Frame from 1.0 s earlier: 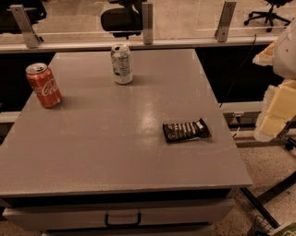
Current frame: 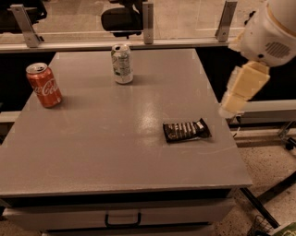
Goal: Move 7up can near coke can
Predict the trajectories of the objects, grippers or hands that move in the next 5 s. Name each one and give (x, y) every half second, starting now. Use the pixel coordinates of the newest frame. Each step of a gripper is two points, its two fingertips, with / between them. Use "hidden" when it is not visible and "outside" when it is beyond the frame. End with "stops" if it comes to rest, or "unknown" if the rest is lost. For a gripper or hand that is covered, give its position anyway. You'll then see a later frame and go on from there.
7up can: (122, 64) (122, 64) (122, 64) (122, 64) (122, 64) (122, 64) (122, 64) (120, 65) (111, 64) (93, 68) (75, 71)
robot gripper: (224, 114)/(228, 46) (189, 90)/(204, 35) (163, 76)/(184, 31) (142, 69)/(163, 32) (125, 69)/(143, 37) (118, 70)/(136, 39) (114, 71)/(131, 42) (113, 68)/(125, 51) (105, 66)/(115, 53) (88, 70)/(98, 57) (71, 74)/(81, 60)

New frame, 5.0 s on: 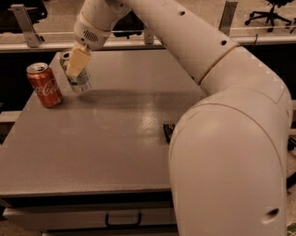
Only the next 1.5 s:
7up can: (75, 71) (75, 75) (75, 79) (74, 82)
robot gripper: (71, 74)/(81, 60) (70, 80)/(81, 62) (69, 87)/(82, 63) (68, 91)/(82, 65)

